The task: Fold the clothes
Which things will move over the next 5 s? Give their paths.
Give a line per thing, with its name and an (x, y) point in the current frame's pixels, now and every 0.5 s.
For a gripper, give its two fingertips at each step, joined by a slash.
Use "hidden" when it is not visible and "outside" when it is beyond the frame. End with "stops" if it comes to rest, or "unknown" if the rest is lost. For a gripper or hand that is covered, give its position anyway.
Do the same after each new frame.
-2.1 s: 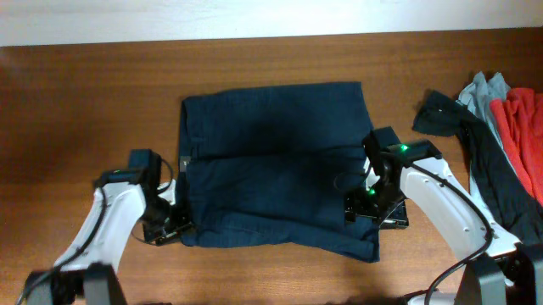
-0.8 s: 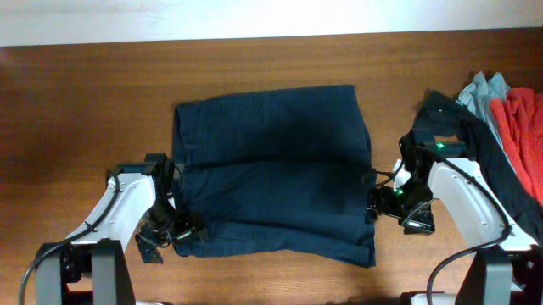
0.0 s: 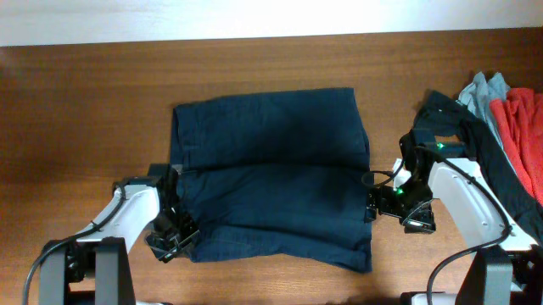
dark navy shorts: (273, 177) (275, 175) (277, 173) (278, 173) (278, 173) (278, 173) (278, 169) (276, 161) (272, 152) (269, 143) (267, 135)
robot's left gripper: (189, 254)/(189, 254) (187, 240)/(188, 239) (187, 239)/(188, 239) (187, 239)/(188, 239) (187, 239)/(189, 239) (187, 240)/(189, 238) (188, 239)/(189, 239) (187, 222)/(188, 222) (176, 167)/(177, 166) (185, 122)/(186, 122) (172, 114)/(186, 108)
robot's right gripper: (366, 221)/(404, 231) (352, 257)/(374, 268) (355, 264)/(360, 267) (365, 268)/(379, 277) (350, 260)/(374, 279) (345, 261)/(365, 280) (363, 260)/(364, 260) (375, 240)/(376, 241) (384, 174)/(384, 175) (351, 105)/(351, 105) (347, 87)/(362, 98)

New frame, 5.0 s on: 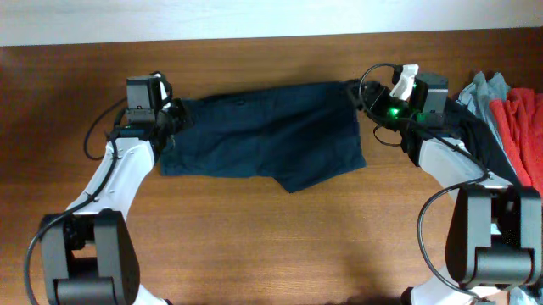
dark navy shorts: (267, 136) (266, 135) (266, 135) (269, 144) (274, 151) (276, 155) (275, 157) (279, 147) (288, 137) (290, 135) (298, 129)
robot's left gripper: (176, 112)/(186, 108) (147, 147)/(176, 134) (171, 158)/(176, 156) (174, 170)/(178, 168) (157, 153)/(185, 139) (200, 148)/(200, 148) (147, 120)/(148, 119) (252, 117)/(253, 117) (284, 119)/(285, 119) (292, 129)/(294, 129) (298, 110)/(300, 110)
robot's right gripper: (348, 87)/(361, 97) (339, 134)/(352, 146) (341, 158)/(359, 167) (367, 183)/(379, 189) (368, 183)/(389, 194) (368, 184)/(389, 194) (368, 186)/(389, 196) (368, 186)/(389, 196) (367, 185)/(388, 196) (372, 167)/(374, 167) (333, 150)/(333, 150)

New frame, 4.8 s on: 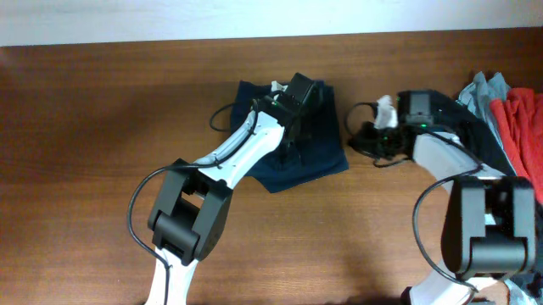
dark navy shorts: (290, 135) (311, 121) (327, 119) (332, 117) (329, 118) (327, 119) (327, 119) (323, 143) (333, 158) (309, 155) (297, 147)
robot's left gripper: (292, 128)/(294, 128) (308, 93)/(309, 93) (338, 99)/(340, 99) (339, 100)/(342, 100) (341, 117)/(374, 125) (255, 72)/(290, 80) (268, 117)/(288, 121) (285, 148)/(286, 148) (295, 174)/(296, 174) (259, 163)/(260, 163) (230, 146)/(256, 144)
robot's right gripper: (348, 142)/(348, 142) (332, 153)/(332, 153) (333, 157)/(333, 158) (380, 150)/(383, 152) (382, 159)/(386, 161) (381, 158)/(389, 162) (382, 157)/(388, 160) (378, 153)/(382, 154) (328, 172)/(329, 172) (380, 175)/(380, 175) (370, 174)/(370, 174)

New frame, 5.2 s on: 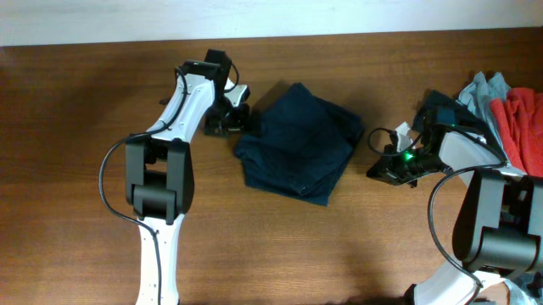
dark navy shorts: (299, 144) (299, 144) (304, 148) (295, 149) (214, 139) (93, 125) (85, 139) (84, 142) (85, 142) (88, 146) (101, 152)
robot's left gripper: (230, 133)/(262, 133) (252, 124)/(279, 134) (269, 120)/(285, 132) (275, 143)/(275, 143) (170, 106)/(171, 106) (61, 149)/(61, 149) (52, 167)/(53, 161) (62, 195)/(69, 161) (49, 187)/(74, 159) (84, 184)/(89, 179) (106, 189)/(114, 181)

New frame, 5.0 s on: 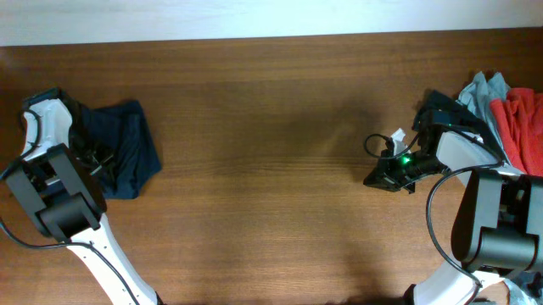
robot's left gripper: (106, 189)/(114, 181) (71, 159)/(90, 138) (75, 155)/(75, 155) (86, 171)/(86, 171) (112, 153)/(113, 152) (108, 139)/(113, 137) (117, 114)/(127, 112) (115, 134)/(167, 131) stops
robot's right gripper: (364, 183)/(365, 183) (365, 184)/(365, 185) (364, 185)/(366, 186) (364, 185)/(366, 187) (363, 186)/(367, 188) (359, 183)/(364, 186) (398, 121)/(415, 115) (400, 164)/(449, 147) (398, 168)/(447, 151) (391, 196)/(439, 179) (362, 220)/(401, 204)

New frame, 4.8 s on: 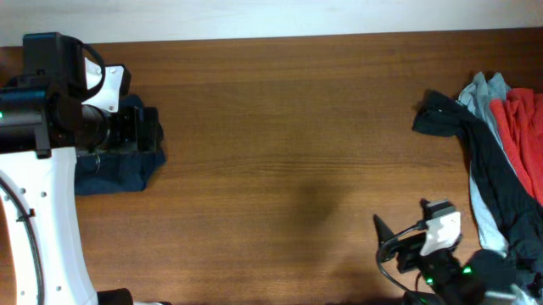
robot's left gripper: (114, 135)/(167, 132) (114, 135)/(166, 132) (114, 135)/(166, 132) (101, 92)/(159, 93) (158, 142)/(205, 156) (175, 195)/(216, 210) (178, 192)/(221, 210) stops
robot's right gripper: (375, 216)/(419, 200) (355, 222)/(391, 204) stops

